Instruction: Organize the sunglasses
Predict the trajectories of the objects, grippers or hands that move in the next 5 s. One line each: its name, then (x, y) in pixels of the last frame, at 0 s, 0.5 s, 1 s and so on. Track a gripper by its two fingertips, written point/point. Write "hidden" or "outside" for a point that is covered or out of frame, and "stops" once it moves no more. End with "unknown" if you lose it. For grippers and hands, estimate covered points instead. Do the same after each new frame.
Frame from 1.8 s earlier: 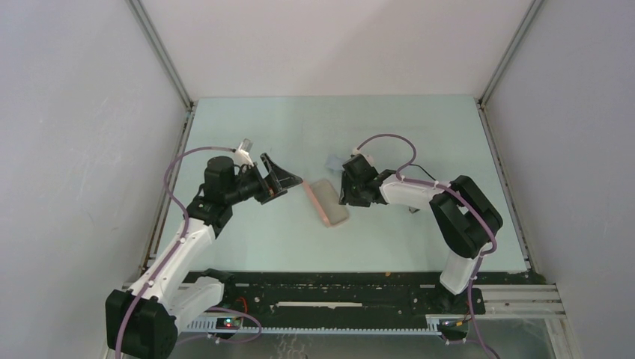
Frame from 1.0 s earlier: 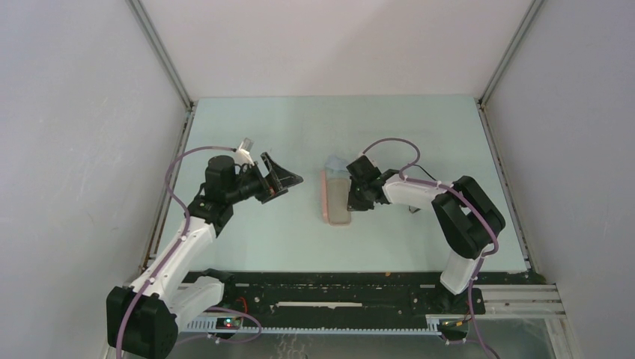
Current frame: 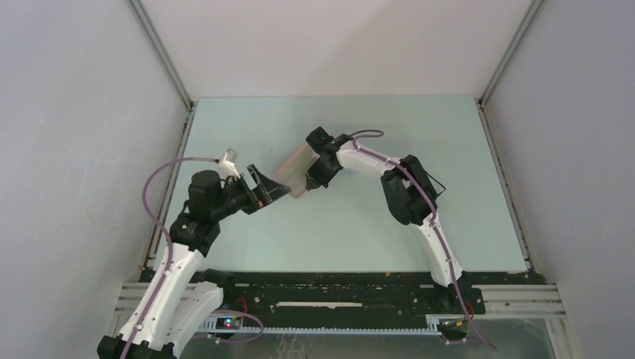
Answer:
light blue cleaning cloth: (341, 165) (341, 165) (341, 165) (341, 165) (344, 168) (349, 184) (352, 203) (353, 204) (355, 210) (358, 218) (359, 219)
robot's left gripper: (273, 197)/(289, 188) (273, 199)/(289, 190) (273, 199)/(289, 190) (273, 200)/(290, 191) (273, 200)/(290, 191) (275, 199)/(292, 190) (288, 208)/(307, 202) (303, 210)/(327, 204) (310, 208)/(334, 204) (347, 207)/(362, 209) (362, 214)/(369, 216)
robot's right gripper: (309, 189)/(309, 189) (304, 186)/(305, 187) (304, 172)/(313, 178) (342, 163)/(353, 164) (350, 168)/(350, 168) (352, 199)/(357, 199) (370, 204)/(379, 206) (363, 218)/(368, 219) (366, 232)/(366, 232) (386, 223)/(390, 226) (394, 221)/(398, 224)

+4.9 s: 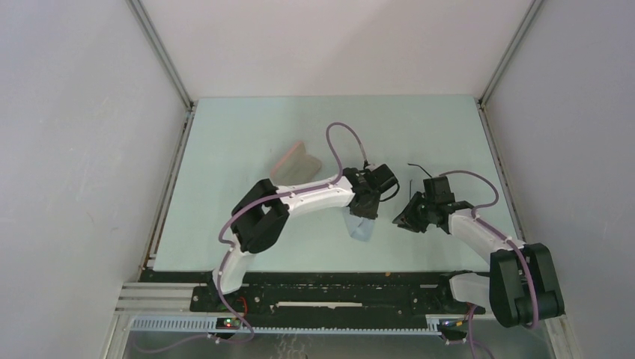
robot's left gripper: (362, 214)/(369, 216) (359, 216)/(363, 217) (360, 216)/(360, 216) (357, 216)/(365, 218) (358, 216)/(363, 217) (358, 217)/(363, 218) (360, 217)/(360, 217) (351, 218)/(352, 219) (351, 219)/(356, 219) (350, 216)/(354, 216) (346, 219)/(349, 219)

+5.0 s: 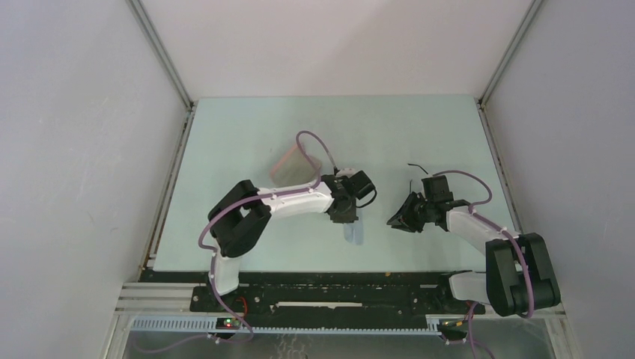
light blue cleaning cloth: (353, 223) (353, 222) (353, 222) (353, 222) (348, 211) (344, 191) (357, 211) (359, 211) (359, 211) (359, 212) (356, 216)
robot's left gripper: (344, 220)/(347, 220) (345, 222)/(347, 222) (344, 223)/(347, 223) (340, 218)/(342, 218) (323, 205)/(325, 204) (296, 190)/(299, 189) (314, 211)/(323, 210) (332, 223)/(340, 223) (337, 224)/(339, 224) (340, 223)/(340, 223) (332, 232)/(339, 232)
robot's right gripper: (388, 222)/(392, 225) (388, 222)/(392, 225) (379, 227)/(382, 229) (358, 240)/(363, 241) (357, 229)/(357, 229) (354, 186)/(354, 186) (375, 226)/(375, 226) (382, 223)/(386, 225) (383, 224)/(386, 225) (385, 218)/(390, 221) (387, 205)/(394, 209)

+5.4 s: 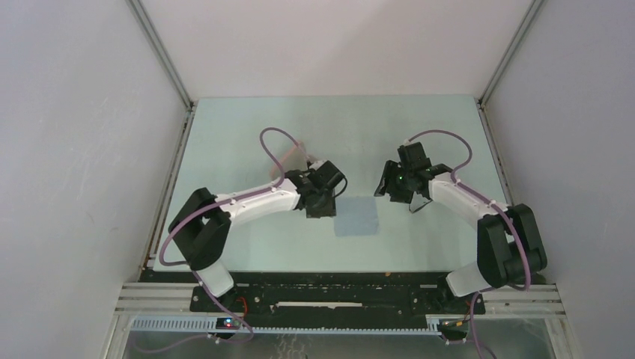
robot's left gripper: (320, 215)/(331, 214) (325, 203)/(338, 202) (330, 204)/(339, 203) (334, 200)/(338, 200) (337, 199)/(337, 199) (335, 199)/(335, 199) (333, 195)/(333, 195) (335, 196)/(335, 196) (335, 210)/(335, 210) (335, 213)/(335, 213) (331, 220)/(336, 220)
robot's right gripper: (376, 194)/(391, 199) (369, 196)/(383, 200) (370, 198)/(378, 199) (370, 197)/(374, 197) (371, 197)/(371, 197) (372, 197)/(372, 197) (372, 193)/(372, 193) (373, 193)/(373, 193) (377, 211)/(377, 211) (376, 217)/(376, 217) (373, 216)/(377, 217)

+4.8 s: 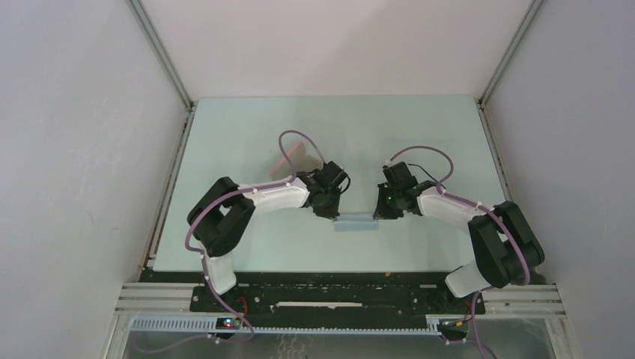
robot's left gripper: (333, 217)/(336, 217) (331, 217)/(335, 217) (346, 211)/(348, 211) (345, 213)/(347, 213) (344, 213)/(347, 213) (346, 205)/(349, 205) (332, 207)/(341, 206) (331, 217)/(340, 217) (311, 176)/(322, 173) (308, 181)/(318, 179) (316, 192)/(328, 191)
robot's right gripper: (375, 217)/(377, 217) (372, 217)/(376, 217) (362, 217)/(365, 217) (360, 222)/(363, 222) (362, 225)/(364, 225) (366, 216)/(368, 216) (378, 213)/(385, 215) (376, 219)/(383, 220) stops

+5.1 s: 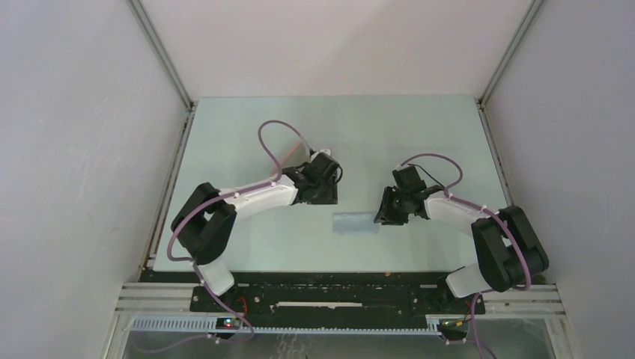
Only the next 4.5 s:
light blue cleaning cloth: (355, 223) (355, 223) (358, 223) (357, 223) (355, 223) (354, 221) (348, 212) (330, 189) (312, 175) (305, 175)
robot's left gripper: (322, 200)/(335, 199) (331, 222)/(343, 221) (341, 224)/(344, 224) (342, 225)/(342, 225) (340, 225)/(340, 225) (339, 225)/(339, 225) (334, 209)/(334, 209) (314, 192)/(314, 192) (298, 186)/(298, 186) (291, 187)/(291, 187)
robot's right gripper: (376, 220)/(382, 222) (375, 220)/(381, 222) (374, 220)/(380, 221) (372, 217)/(376, 218) (370, 215)/(373, 215) (373, 217)/(373, 217) (364, 199)/(364, 199) (343, 176)/(343, 176) (322, 158)/(322, 158) (310, 155)/(310, 155)

